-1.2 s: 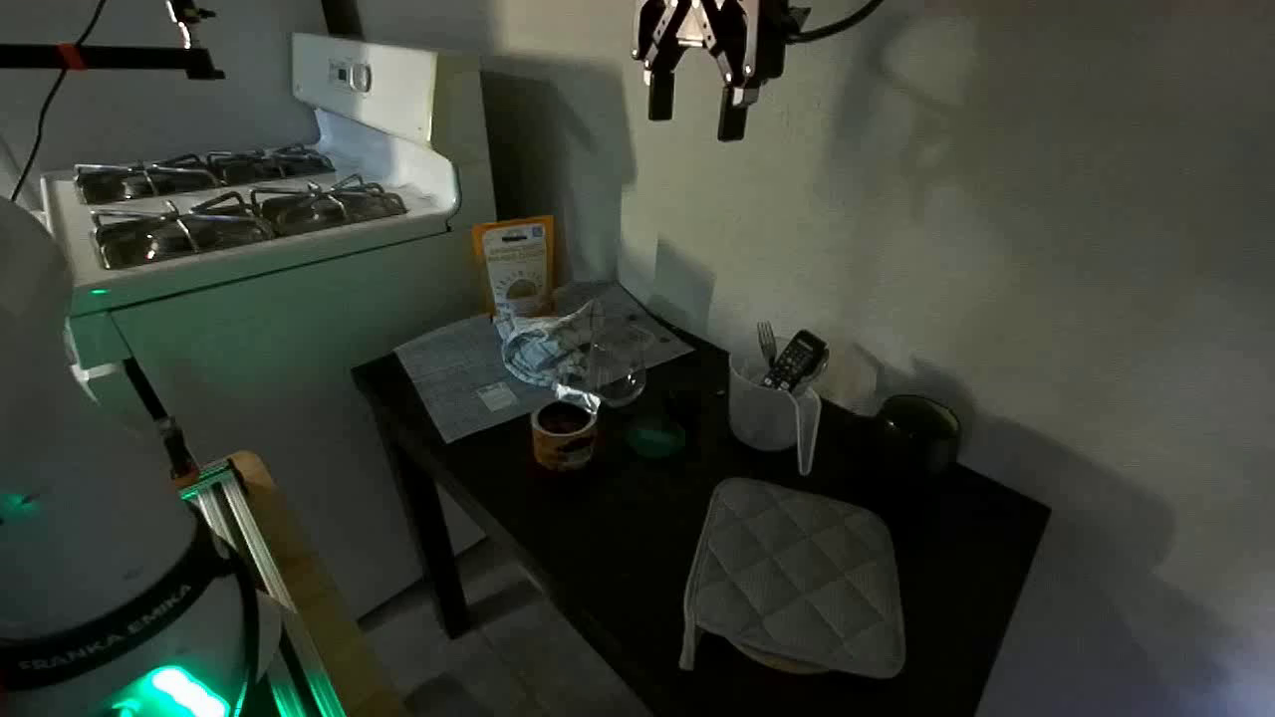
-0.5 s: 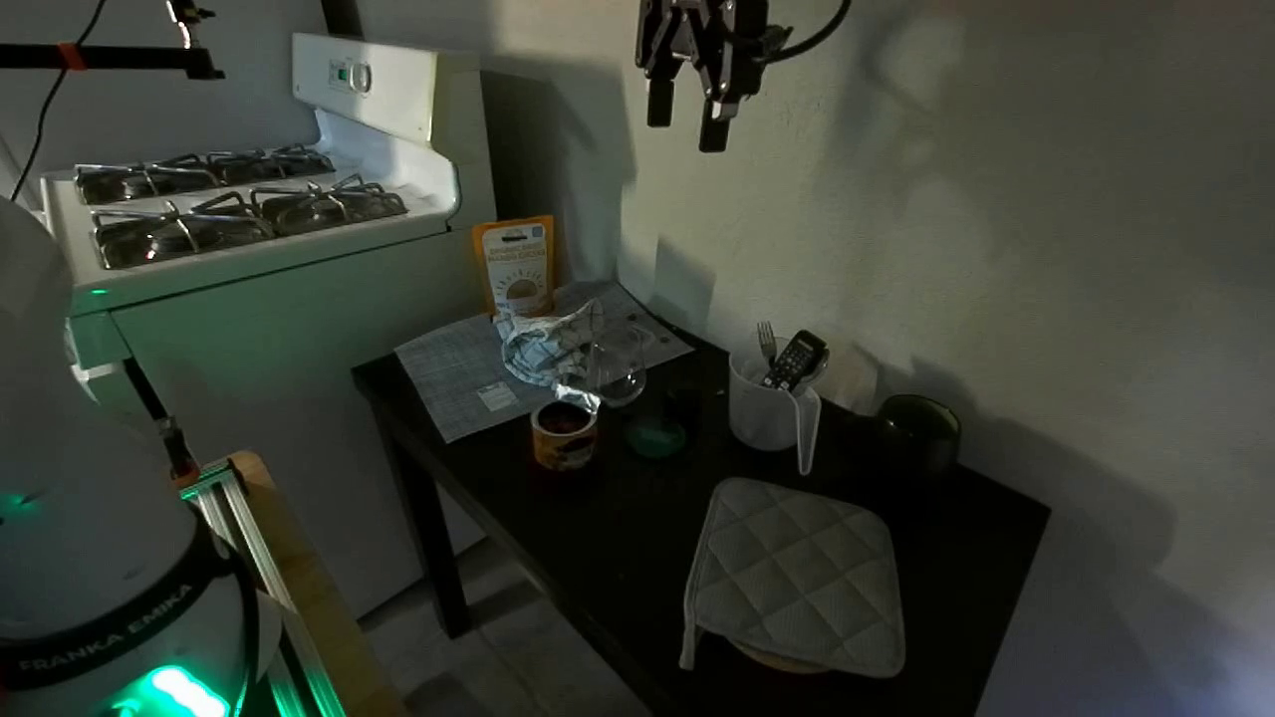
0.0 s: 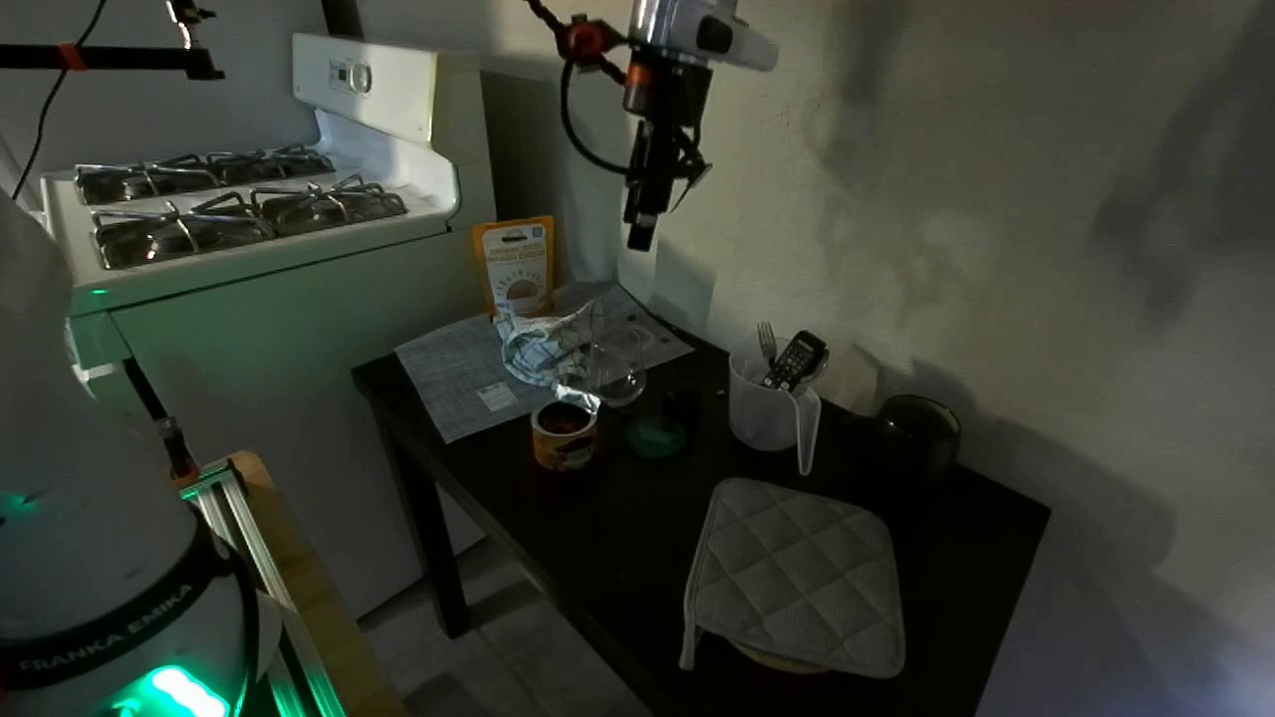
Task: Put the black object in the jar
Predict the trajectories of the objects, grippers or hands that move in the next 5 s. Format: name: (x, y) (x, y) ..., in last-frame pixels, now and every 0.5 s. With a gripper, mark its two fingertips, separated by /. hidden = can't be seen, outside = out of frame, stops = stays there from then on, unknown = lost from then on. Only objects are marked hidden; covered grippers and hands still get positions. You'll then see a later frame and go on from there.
small black object: (683, 408) (683, 408) (683, 408) (683, 408) (684, 408) (685, 408) (685, 408) (690, 379) (695, 351) (735, 340) (775, 329)
gripper: (641, 251)/(635, 228) (624, 335)/(625, 304) (673, 348)/(674, 312) (673, 381)/(678, 341) (667, 398)/(672, 360) (676, 407)/(679, 371) (684, 412)/(685, 392) (678, 394)/(678, 379) (695, 353)/(695, 336) (759, 338)/(759, 318) (774, 336)/(775, 314)

